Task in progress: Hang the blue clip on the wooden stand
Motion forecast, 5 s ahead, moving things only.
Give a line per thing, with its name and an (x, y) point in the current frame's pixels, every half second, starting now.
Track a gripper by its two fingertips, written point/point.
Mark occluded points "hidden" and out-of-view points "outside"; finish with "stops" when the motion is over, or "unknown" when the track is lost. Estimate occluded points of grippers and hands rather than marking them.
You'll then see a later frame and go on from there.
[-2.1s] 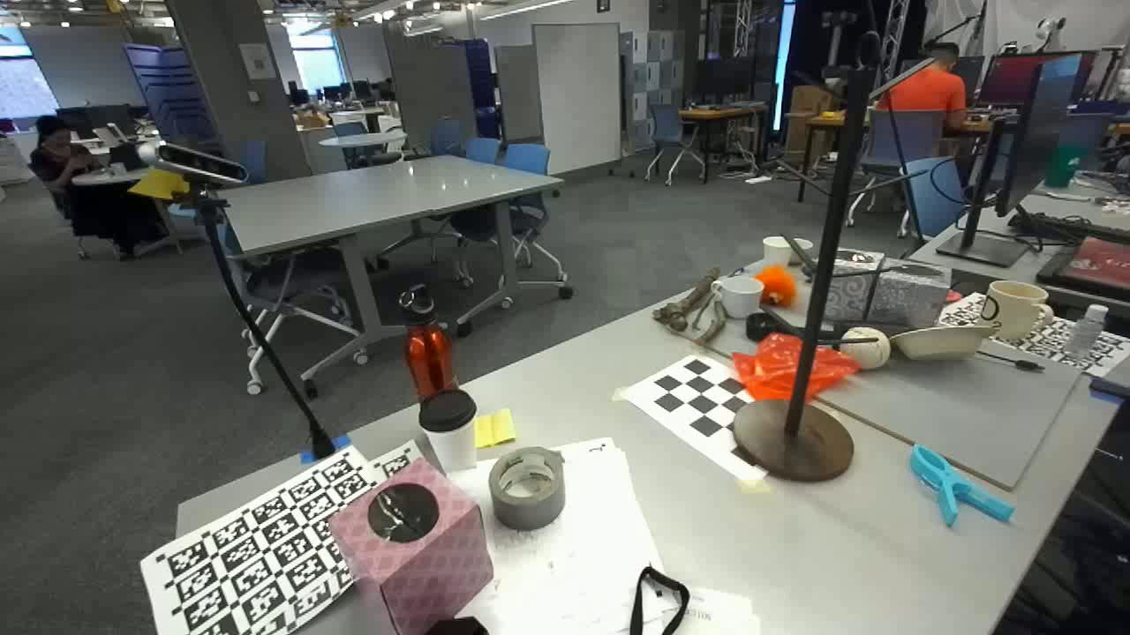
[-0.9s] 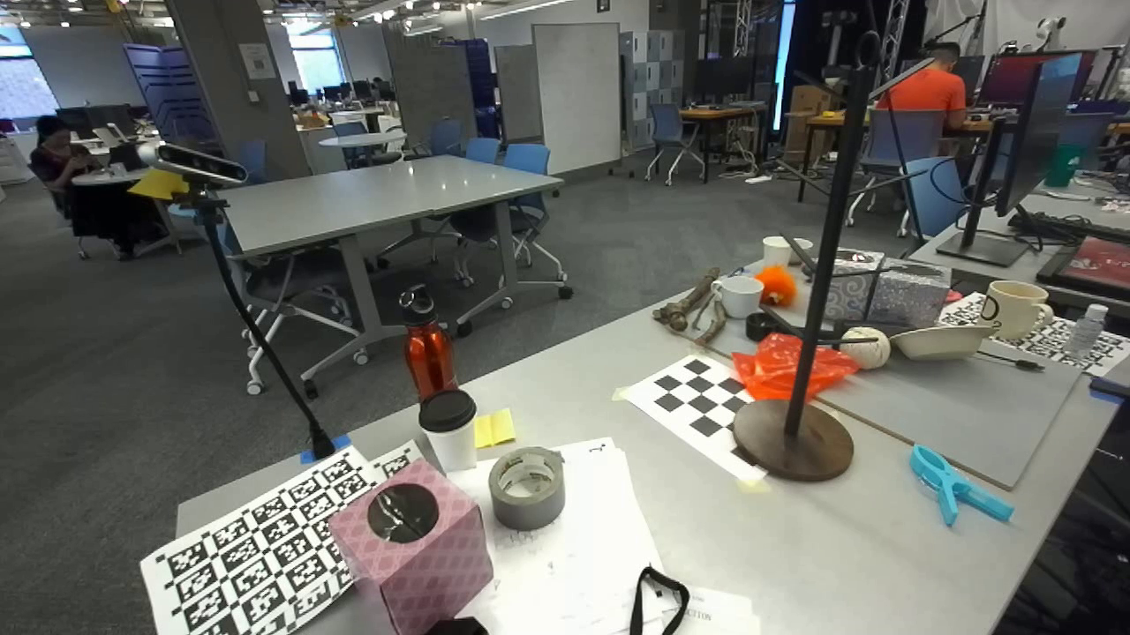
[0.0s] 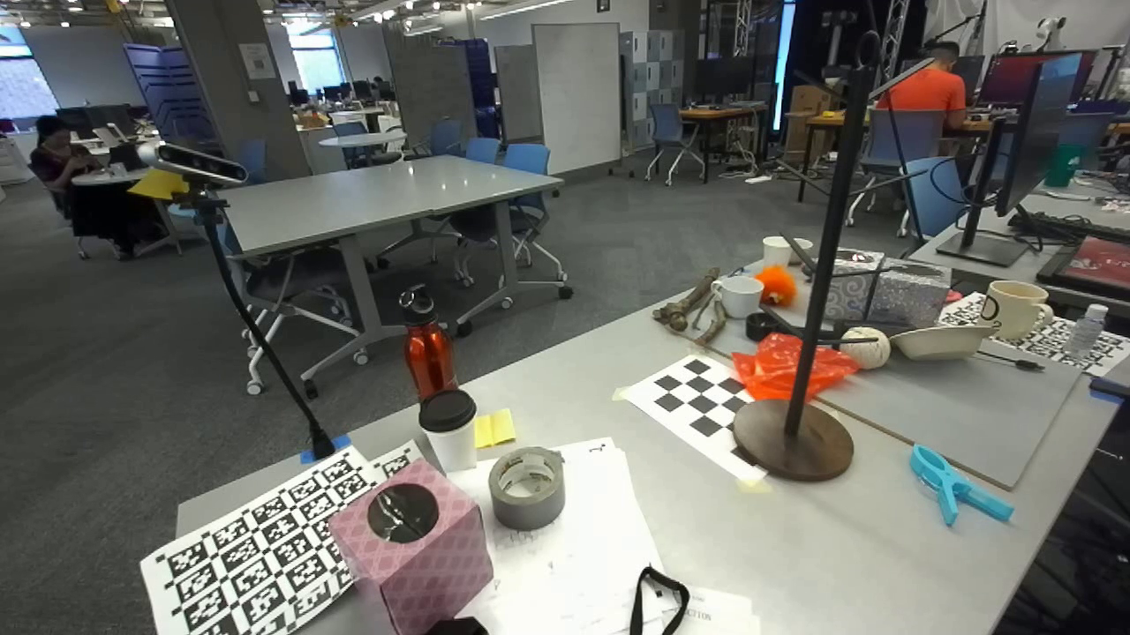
gripper: outside outside outside outside outside outside outside outside outside/(1074, 410) outside/(1063, 425) (1125, 393)/(1055, 427)

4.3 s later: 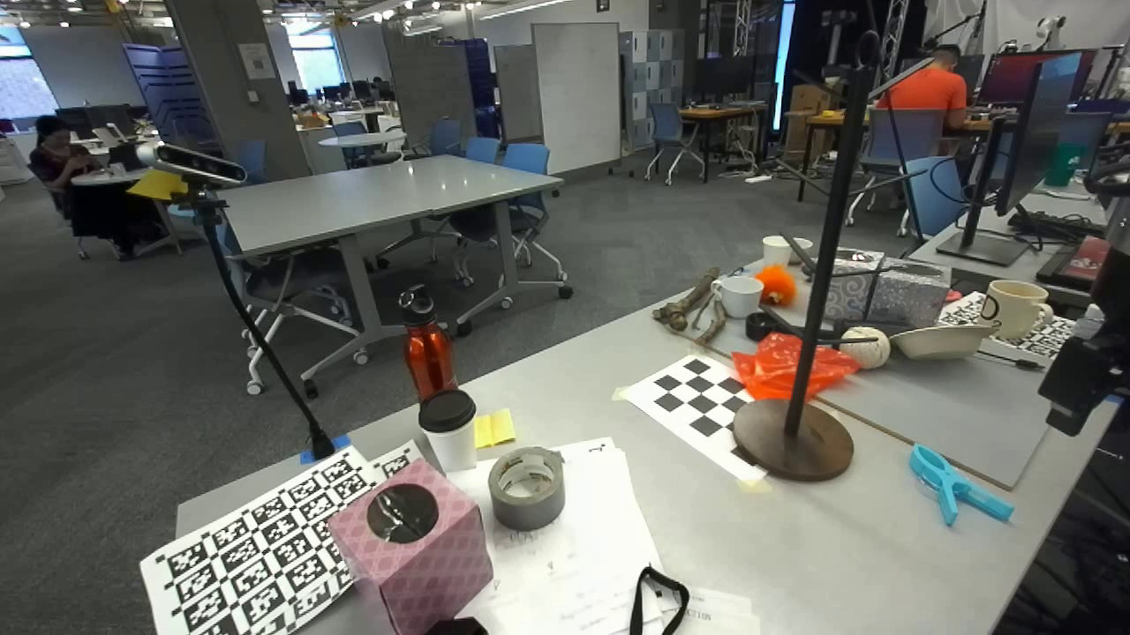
gripper: outside/(1064, 426) outside/(1063, 426) (1097, 402)/(1026, 430) (1074, 424)/(1004, 448) (1068, 438)/(999, 459) (1062, 440)/(995, 460) (1031, 455)/(971, 473) (1004, 474)/(947, 492) (1002, 478)/(946, 496) (989, 472)/(935, 489) (986, 471)/(932, 488)

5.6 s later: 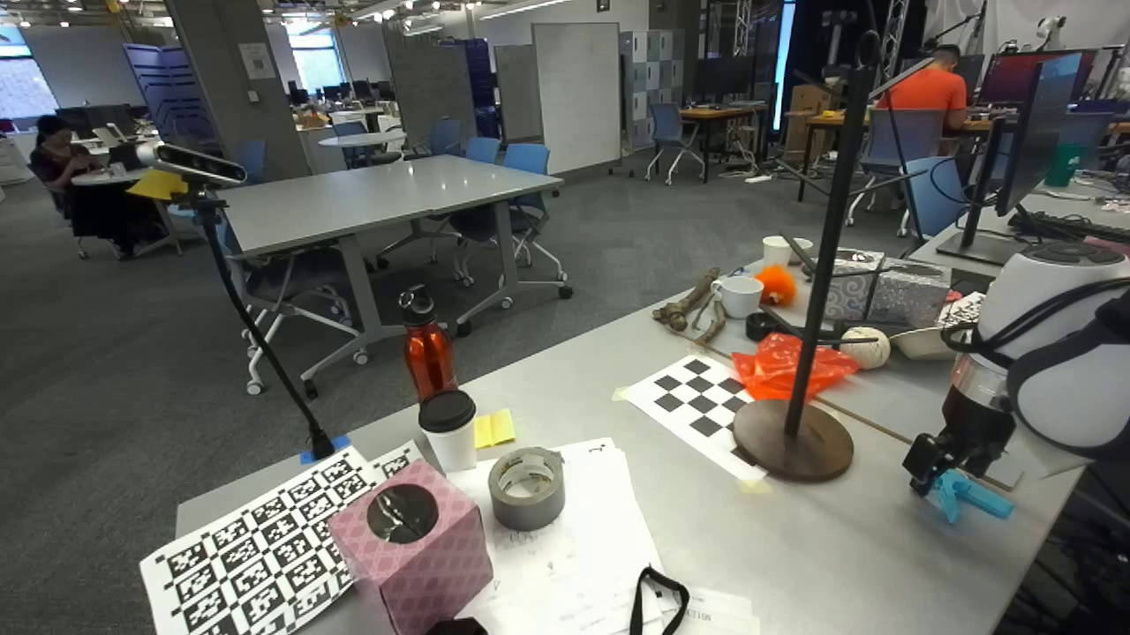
blue spring clip: (955, 483) (955, 482) (973, 474) (1005, 452) (1002, 410) (990, 361) (978, 313) (966, 294) (956, 283) (952, 280) (944, 281)
gripper: (972, 471)/(921, 488) (953, 475)/(919, 486) (982, 475)/(947, 487) (1010, 451)/(975, 466) (1000, 388)/(970, 407) (986, 343)/(957, 364) (976, 300)/(946, 322) (961, 274)/(931, 298) (951, 266)/(921, 292) (947, 266)/(917, 292) (940, 265)/(910, 291)

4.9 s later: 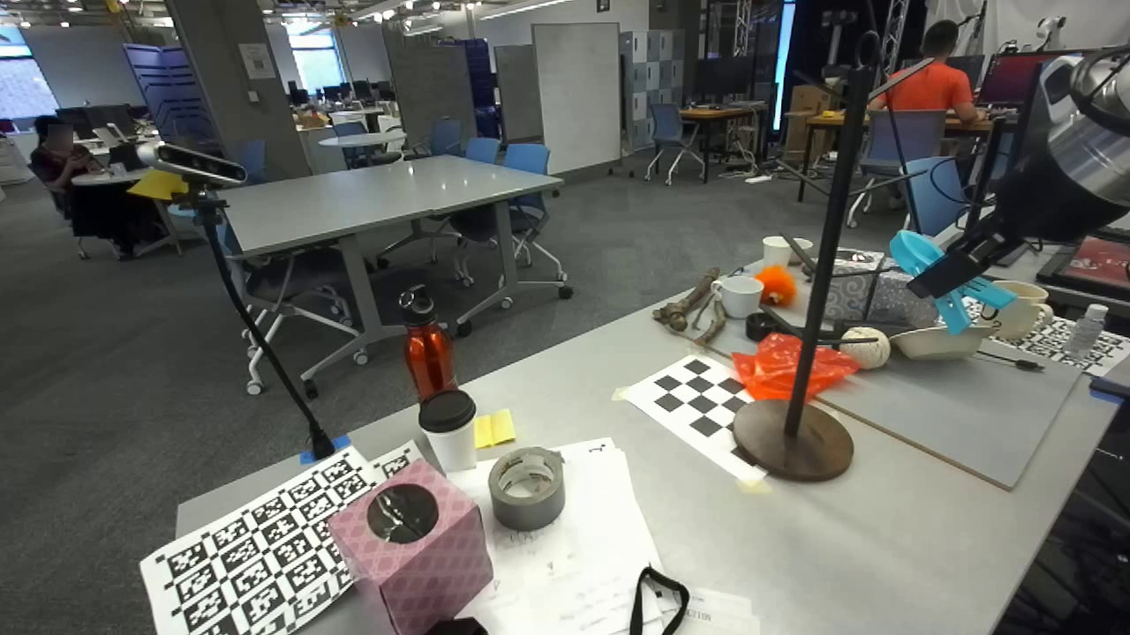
blue spring clip: (946, 280) (931, 288) (920, 298) (896, 304) (868, 311) stops
gripper: (942, 265)/(912, 291) (926, 275)/(898, 300) (914, 285)/(887, 310) (906, 286)/(878, 312) (917, 287)/(876, 325) (923, 299)/(881, 336) (940, 313)/(899, 352) (966, 311)/(925, 356) (997, 314)/(954, 364) (1016, 309)/(973, 363) (1022, 309)/(978, 363)

